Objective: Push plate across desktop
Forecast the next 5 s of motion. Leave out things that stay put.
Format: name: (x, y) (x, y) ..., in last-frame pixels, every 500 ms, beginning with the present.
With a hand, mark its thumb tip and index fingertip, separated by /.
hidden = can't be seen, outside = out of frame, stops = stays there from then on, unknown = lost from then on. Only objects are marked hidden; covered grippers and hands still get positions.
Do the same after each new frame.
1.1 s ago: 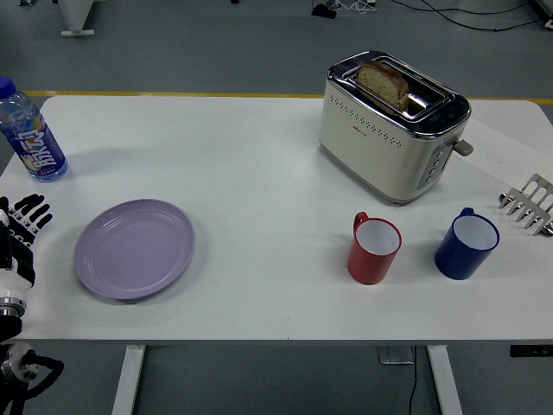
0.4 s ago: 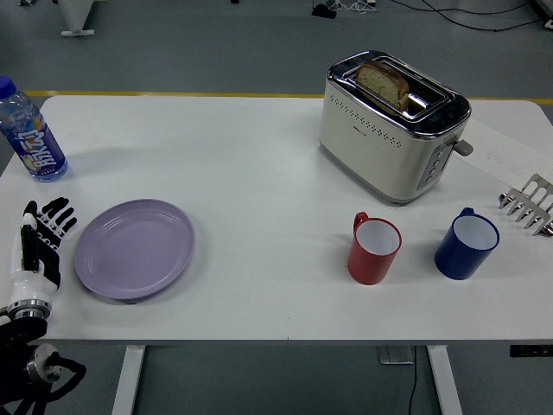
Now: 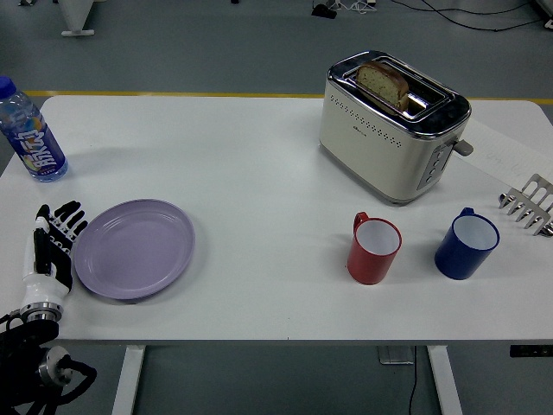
purple plate: (134, 249) (141, 247) (160, 246) (179, 244) (196, 245) (217, 249) (241, 259) (261, 269) (273, 274) (282, 276) (283, 277)
black and white robot hand: (45, 206)/(74, 202) (62, 204)/(91, 201) (82, 200)/(111, 196) (102, 195)/(130, 193) (121, 195)/(148, 193) (145, 195)/(173, 194) (171, 201)/(199, 201) (193, 204)/(222, 205) (205, 204)/(234, 205) (213, 203)/(242, 205) (200, 192)/(231, 192)

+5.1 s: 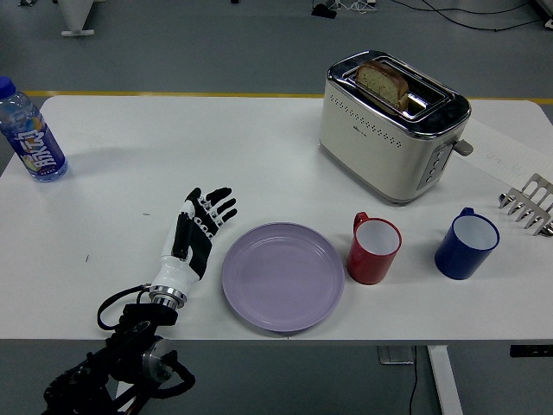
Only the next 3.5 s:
black and white robot hand: (197, 189)/(227, 189) (129, 169)/(157, 170) (52, 174)/(83, 176) (9, 176)/(38, 176) (0, 173)/(21, 173) (0, 171)/(19, 170) (0, 171)/(21, 170) (0, 173)/(25, 173)

